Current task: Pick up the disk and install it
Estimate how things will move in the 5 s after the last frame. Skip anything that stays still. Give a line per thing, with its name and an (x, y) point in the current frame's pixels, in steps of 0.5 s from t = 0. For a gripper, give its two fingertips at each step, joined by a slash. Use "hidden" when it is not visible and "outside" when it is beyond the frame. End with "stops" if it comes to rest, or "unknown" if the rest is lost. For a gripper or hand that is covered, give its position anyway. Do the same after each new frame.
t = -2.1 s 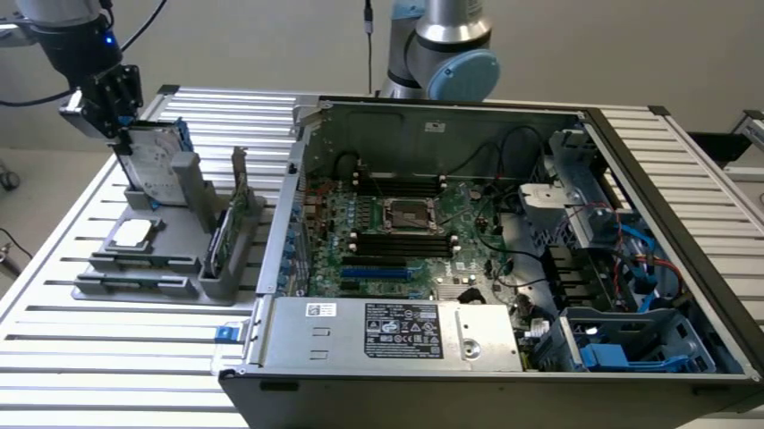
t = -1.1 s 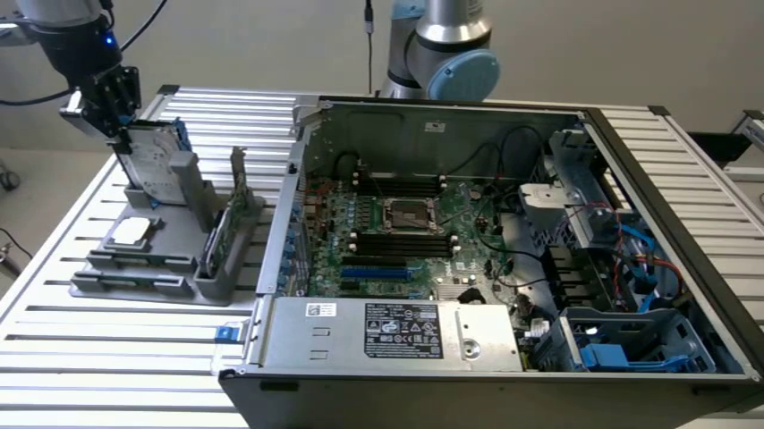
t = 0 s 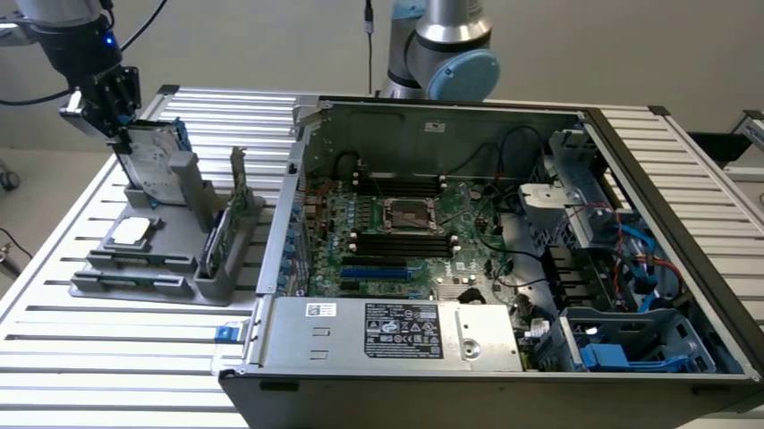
hard drive in blue caddy: (159, 164) (159, 164) (158, 164) (158, 162) (156, 158) (153, 149) (148, 136) (146, 121) (145, 107) (145, 93) (156, 79)
gripper: (135, 146)/(128, 155) (135, 146)/(128, 155) (135, 145)/(128, 155) (135, 144)/(127, 153) (133, 140)/(125, 149) (128, 129)/(120, 139) (122, 116)/(114, 125) (117, 102)/(108, 111) (116, 87)/(107, 95) (118, 71)/(108, 79) (125, 54)/(115, 62)

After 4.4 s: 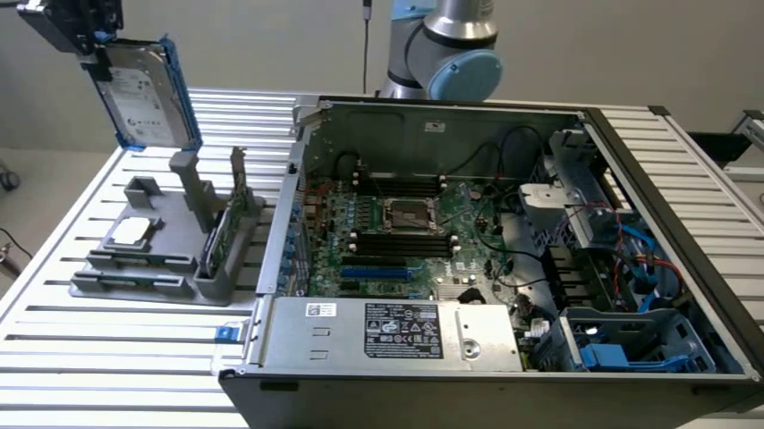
hard drive in blue caddy: (143, 95) (154, 82) (164, 68) (174, 55) (186, 47) (201, 40) (219, 37) (237, 34) (255, 31) (274, 29) (294, 30)
gripper: (117, 74)/(107, 83) (123, 57)/(113, 66) (133, 41)/(124, 49) (145, 26)/(136, 33) (156, 16)/(146, 24) (169, 7)/(160, 15) (187, 1)/(178, 9) outside/(198, 6) outside/(218, 5) outside/(239, 5) outside/(260, 5)

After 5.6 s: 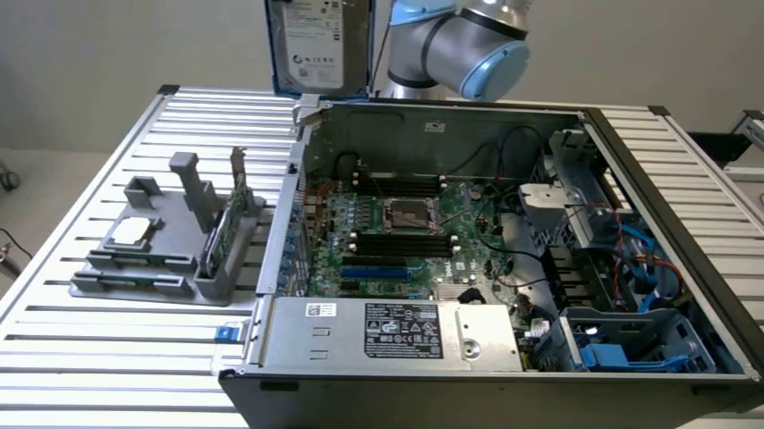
hard drive in blue caddy: (320, 31) (342, 34) (364, 37) (386, 41) (409, 45) (432, 49) (456, 53) (477, 58) (495, 64) (507, 70) (517, 74)
gripper: outside/(287, 6) (313, 0)/(309, 8) (335, 4)/(332, 12) (357, 7)/(356, 15) (380, 11)/(379, 19) (403, 14)/(403, 23) (427, 19)/(428, 28) (446, 25)/(448, 34) (461, 31)/(464, 41) (472, 37)/(475, 48) (480, 43)/(484, 55)

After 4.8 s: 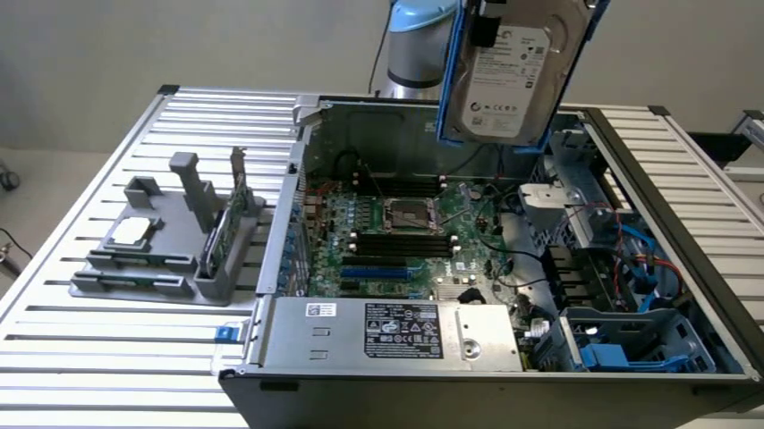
hard drive in blue caddy: (513, 73) (523, 77) (532, 81) (545, 85) (562, 91) (577, 97) (594, 107) (612, 117) (629, 128) (647, 140) (664, 153)
gripper: (477, 41)/(480, 52) (484, 46)/(488, 58) (493, 50)/(497, 63) (504, 55)/(509, 69) (520, 63)/(525, 77) (535, 71)/(541, 86) (550, 80)/(557, 96) (565, 90)/(573, 108) (581, 101)/(590, 120) (601, 112)/(611, 132) (623, 122)/(635, 143)

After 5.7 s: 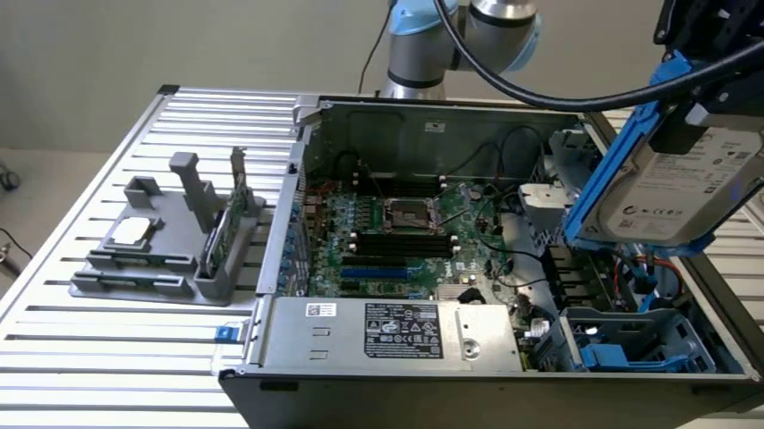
hard drive in blue caddy: (689, 170) (702, 184) (711, 198) (715, 212) (715, 223) (712, 234) (710, 244) (708, 255) (705, 261) (701, 263) (698, 264)
gripper: (646, 136)/(660, 158) (658, 148)/(673, 171) (668, 160)/(683, 184) (672, 174)/(688, 199) (673, 187)/(690, 213) (671, 197)/(688, 223) (666, 205)/(683, 231) (668, 219)/(686, 246) (666, 230)/(684, 257) (660, 239)/(677, 266) (657, 239)/(674, 265)

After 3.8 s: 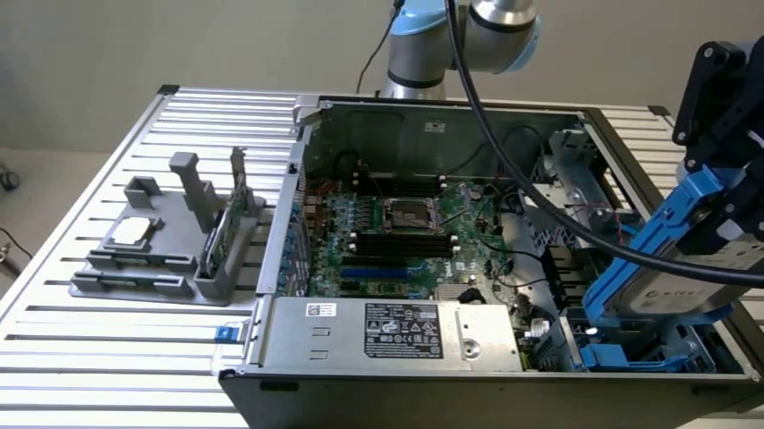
hard drive in blue caddy: (707, 261) (703, 262) (699, 263) (695, 265) (693, 266) (694, 268) (695, 270) (695, 271) (695, 271) (690, 271) (686, 272)
gripper: (668, 227)/(686, 254) (662, 236)/(680, 263) (659, 241)/(676, 268) (654, 234)/(671, 260) (658, 234)/(675, 260) (659, 236)/(676, 261) (658, 237)/(675, 263) (658, 237)/(675, 263) (658, 237)/(675, 263) (652, 238)/(667, 264) (651, 239)/(666, 264)

